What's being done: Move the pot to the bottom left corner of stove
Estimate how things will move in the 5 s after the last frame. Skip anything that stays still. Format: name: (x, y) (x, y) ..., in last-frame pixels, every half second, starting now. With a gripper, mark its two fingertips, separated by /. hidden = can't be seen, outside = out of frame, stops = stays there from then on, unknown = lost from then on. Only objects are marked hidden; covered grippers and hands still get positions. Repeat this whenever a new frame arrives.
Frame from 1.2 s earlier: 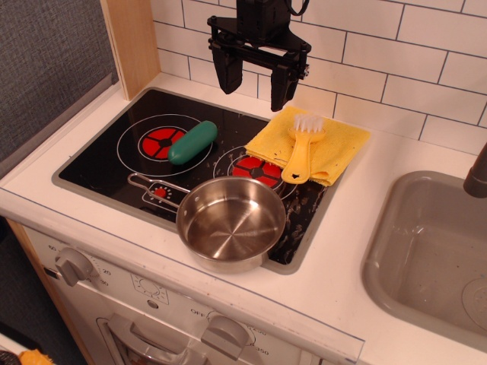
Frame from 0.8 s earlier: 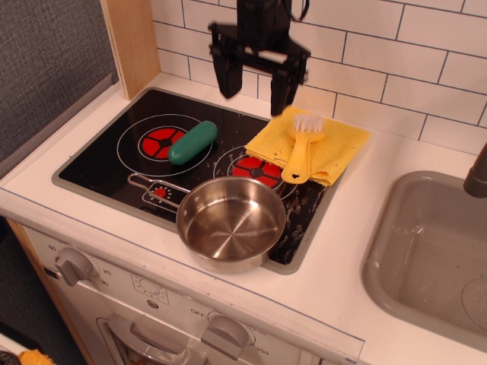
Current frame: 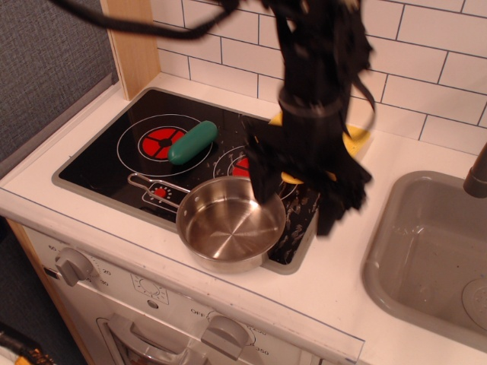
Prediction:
small silver pot with wire handle: (228, 222) (227, 222) (227, 224) (224, 227) (201, 195) (143, 163) (103, 164) (104, 165) (105, 170) stops
black robot gripper: (263, 202)/(323, 234) (247, 247)/(305, 285) (240, 263)/(283, 297) (248, 266)/(269, 285) (237, 230)/(247, 239) (170, 190)/(178, 197) (119, 189)/(126, 196) (115, 193)/(122, 202) (107, 187)/(127, 205) (107, 184)/(147, 211) (112, 190)/(160, 218)

